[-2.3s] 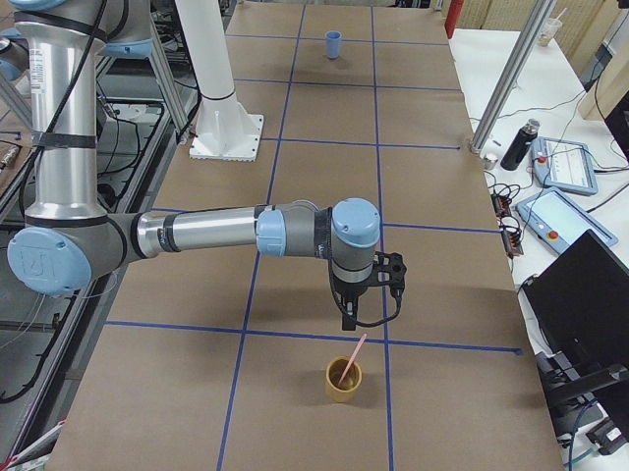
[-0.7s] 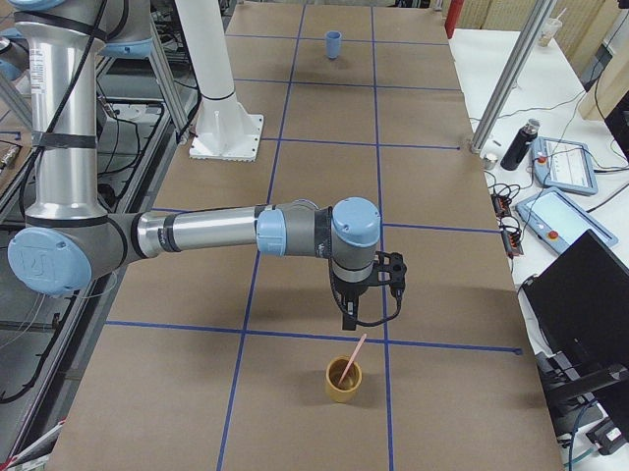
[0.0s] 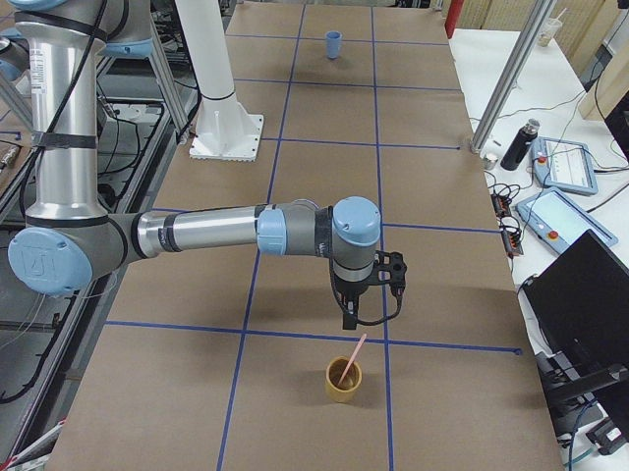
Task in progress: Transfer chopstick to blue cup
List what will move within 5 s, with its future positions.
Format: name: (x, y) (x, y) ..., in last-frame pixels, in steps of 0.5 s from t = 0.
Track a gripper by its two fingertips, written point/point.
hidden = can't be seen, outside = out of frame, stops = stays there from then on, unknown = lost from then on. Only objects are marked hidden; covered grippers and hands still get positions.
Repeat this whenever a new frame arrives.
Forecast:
blue cup: (333, 44) (333, 44) (333, 44) (333, 44) (333, 44) (333, 44) (333, 44) (349, 48) (363, 59) (372, 87) (375, 115)
robot's left gripper: outside outside/(356, 1) (345, 12)/(347, 19) (338, 24)/(340, 31) (334, 31)/(335, 38) (333, 35)/(334, 42) (334, 40)/(334, 41) (340, 41)/(340, 42) (362, 49)/(362, 49) (367, 79)/(368, 79) (371, 106)/(371, 106)
robot's right gripper: (349, 290)/(349, 325) (349, 289)/(349, 324) (348, 292)/(349, 325) (346, 291)/(347, 324) (346, 290)/(347, 323) (346, 289)/(347, 322) (348, 288)/(349, 321) (349, 286)/(349, 319) (350, 284)/(350, 317) (350, 282)/(351, 315) (351, 277)/(353, 310)

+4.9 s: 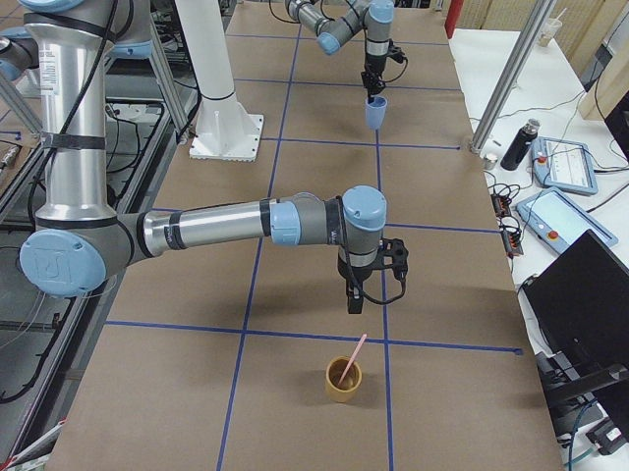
blue cup: (375, 113) (370, 129) stops
robot's left gripper: (371, 103)/(371, 104) (367, 120)/(367, 120) (366, 123)/(366, 123) (363, 110)/(372, 119) (367, 87)/(378, 96) (366, 81)/(377, 89) stops
robot's right gripper: (351, 278)/(353, 310) (352, 273)/(355, 306) (352, 272)/(355, 305) (352, 272)/(356, 304) (342, 293)/(351, 327) (329, 319)/(346, 351) (338, 333)/(361, 363) (348, 332)/(373, 359) (352, 328)/(377, 354) (348, 334)/(368, 356) (353, 338)/(364, 351)

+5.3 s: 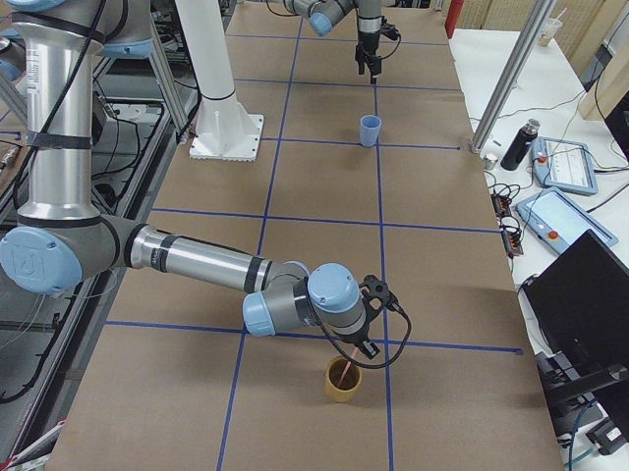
pink chopstick: (351, 362) (352, 362) (352, 362) (359, 351) (370, 331) (381, 310) (391, 248) (401, 176) (400, 131) (393, 104) (388, 96)
robot's left gripper: (363, 78)/(373, 86) (363, 77)/(373, 85) (362, 77)/(373, 86) (362, 77)/(373, 86) (362, 77)/(373, 85) (362, 76)/(372, 84) (373, 57)/(381, 64) (388, 27)/(392, 36) (391, 8)/(393, 18) outside/(389, 10) outside/(388, 10)
robot's right gripper: (357, 340)/(365, 348) (359, 344)/(364, 350) (363, 344)/(366, 347) (368, 342)/(370, 345) (373, 338)/(376, 341) (390, 299)/(392, 303) (424, 232)/(427, 235) (432, 152)/(433, 155) (417, 101)/(417, 104) (403, 85)/(403, 88) (404, 76)/(404, 78)

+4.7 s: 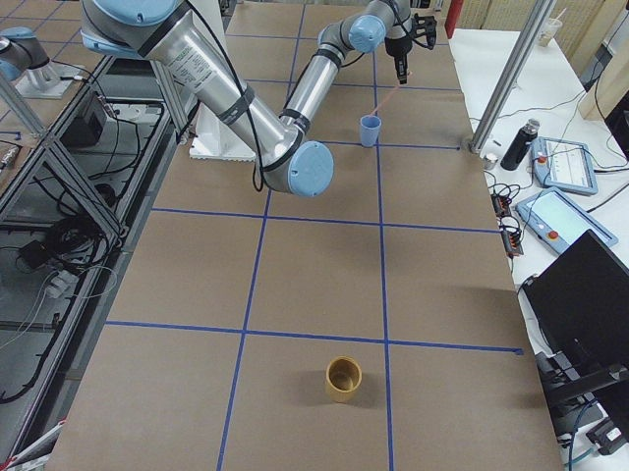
pink chopstick: (390, 95) (387, 97) (384, 98) (381, 103) (378, 110) (377, 115) (380, 118) stops
robot's left gripper: outside/(389, 10) outside/(388, 10) (387, 1)/(388, 12) (386, 2)/(387, 13) (386, 2)/(387, 13) (385, 3)/(387, 14) (385, 3)/(387, 14) outside/(387, 9) outside/(383, 7) outside/(372, 10) outside/(363, 3)
robot's right gripper: (403, 83)/(403, 85) (405, 76)/(405, 78) (402, 80)/(402, 82) (393, 88)/(394, 89) (391, 98)/(392, 99) (388, 103)/(389, 104) (387, 95)/(390, 109) (394, 91)/(397, 108) (400, 134)/(407, 152) (390, 221)/(405, 246) (368, 303)/(379, 338)

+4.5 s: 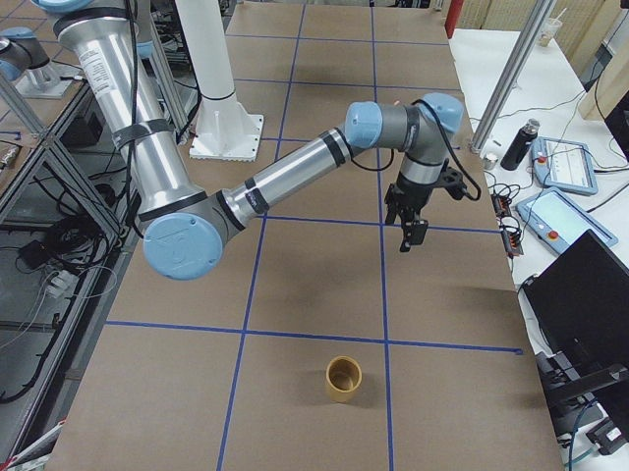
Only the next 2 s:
robot's left gripper: outside/(372, 10) outside/(362, 2) outside stops
robot's right gripper: (389, 225)/(404, 250) (368, 305)/(378, 340) (361, 319)/(367, 356) stops

